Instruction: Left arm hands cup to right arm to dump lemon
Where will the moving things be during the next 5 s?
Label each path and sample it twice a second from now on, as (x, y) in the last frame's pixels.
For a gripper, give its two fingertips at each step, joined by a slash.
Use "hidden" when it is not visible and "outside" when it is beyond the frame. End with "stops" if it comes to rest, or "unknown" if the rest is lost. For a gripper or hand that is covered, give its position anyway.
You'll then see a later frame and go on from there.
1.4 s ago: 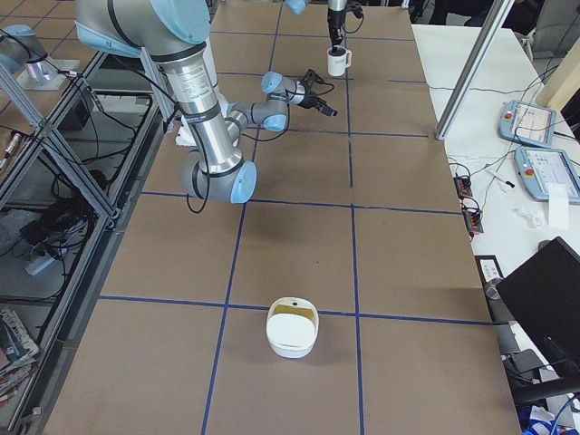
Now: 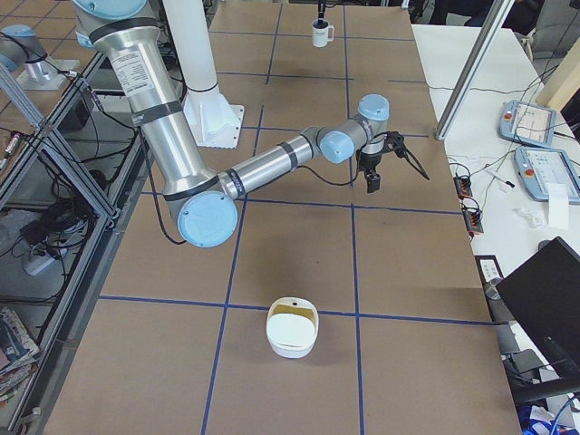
white mug: (322, 34) (320, 39) (319, 43) (317, 46) stops
robot's left gripper: (319, 27)/(319, 28) (319, 35)/(319, 35) (319, 37)/(319, 38) (316, 40)/(316, 41) (315, 41)/(315, 42) (318, 44)/(318, 44) (322, 36)/(319, 43) (326, 18)/(322, 26) outside/(320, 2) outside outside
robot's right gripper: (362, 171)/(370, 191) (365, 186)/(375, 210) (357, 199)/(367, 225) (353, 202)/(362, 228) (352, 203)/(362, 228) (352, 204)/(361, 229) (349, 206)/(358, 231) (342, 216)/(352, 242) (328, 238)/(338, 266) (315, 259)/(322, 290) (310, 266)/(315, 298)

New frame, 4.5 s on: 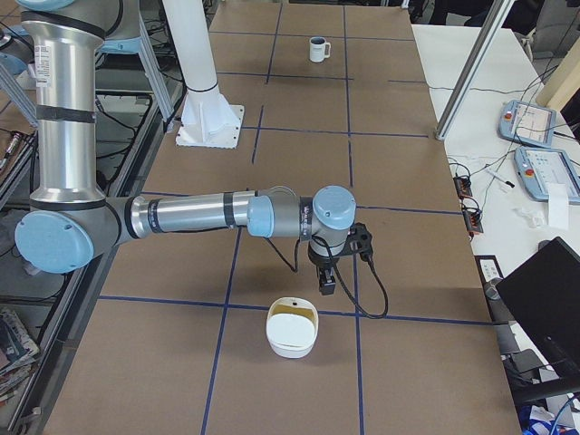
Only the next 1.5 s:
robot's right gripper: (316, 258)/(323, 288) (310, 266)/(315, 297) stops

